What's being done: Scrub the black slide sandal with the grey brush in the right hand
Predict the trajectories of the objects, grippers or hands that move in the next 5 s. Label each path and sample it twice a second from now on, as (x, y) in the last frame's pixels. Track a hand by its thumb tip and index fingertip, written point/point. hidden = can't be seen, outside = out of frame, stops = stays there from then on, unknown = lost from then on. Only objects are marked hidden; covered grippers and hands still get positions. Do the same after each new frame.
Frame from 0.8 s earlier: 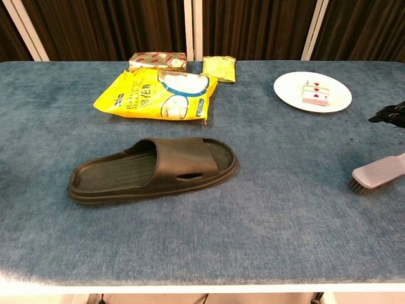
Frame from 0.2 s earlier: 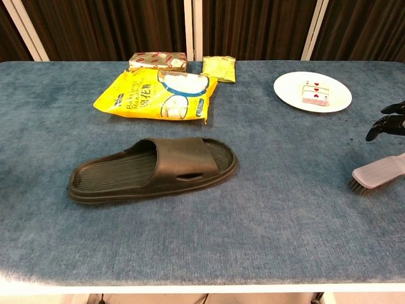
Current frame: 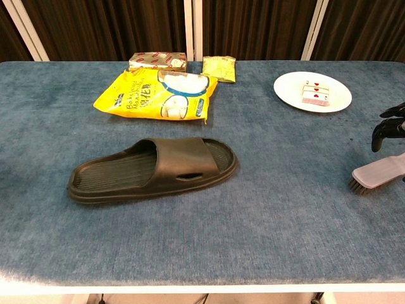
grey brush: (383, 171) (383, 171) (385, 172) (382, 169) (374, 138) (334, 97) (270, 102) (228, 118) (207, 129) (187, 124) (174, 117)
left robot hand: outside outside outside outside outside (28, 190)/(63, 151) (73, 194)/(105, 161) (96, 200)/(128, 172) (96, 203)/(127, 178) stops
right robot hand: (403, 179)/(375, 151) (398, 181)/(378, 160) (397, 181)/(382, 161) (392, 178)/(378, 158) (381, 149)/(369, 128) (339, 108)/(327, 85) (274, 111)/(261, 90) (232, 128)/(218, 107) (210, 138)/(196, 119) (190, 133)/(176, 114) (178, 128)/(163, 107)

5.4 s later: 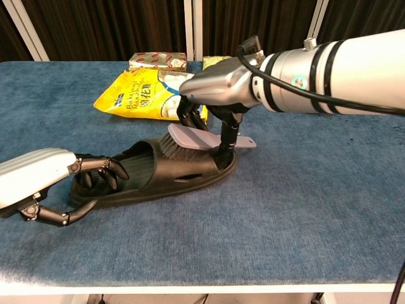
grey brush: (204, 142) (213, 146) (184, 128) (195, 124) (219, 125) (200, 133) (181, 115) (224, 90) (335, 104) (376, 139) (375, 151)
left robot hand: (96, 201)/(128, 179) (98, 200)/(129, 178) (99, 199)/(130, 177) (101, 199)/(131, 177) (103, 199)/(133, 177) (102, 199)/(132, 179) (101, 199)/(131, 178) (91, 181)/(120, 153) (77, 153)/(104, 116) outside outside
right robot hand: (211, 152)/(190, 129) (221, 157)/(200, 134) (189, 138)/(172, 119) (200, 135)/(180, 116) (223, 137)/(199, 118) (208, 142)/(187, 126) (189, 123)/(170, 107) (229, 100)/(209, 80) (337, 116)/(315, 94) (382, 148)/(360, 129) (383, 161)/(355, 140)

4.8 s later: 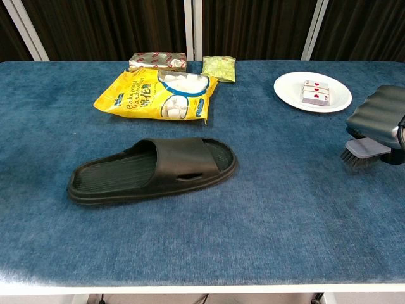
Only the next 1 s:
right robot hand: (381, 157)/(359, 139) (387, 167)/(348, 141) (401, 154)/(342, 105)

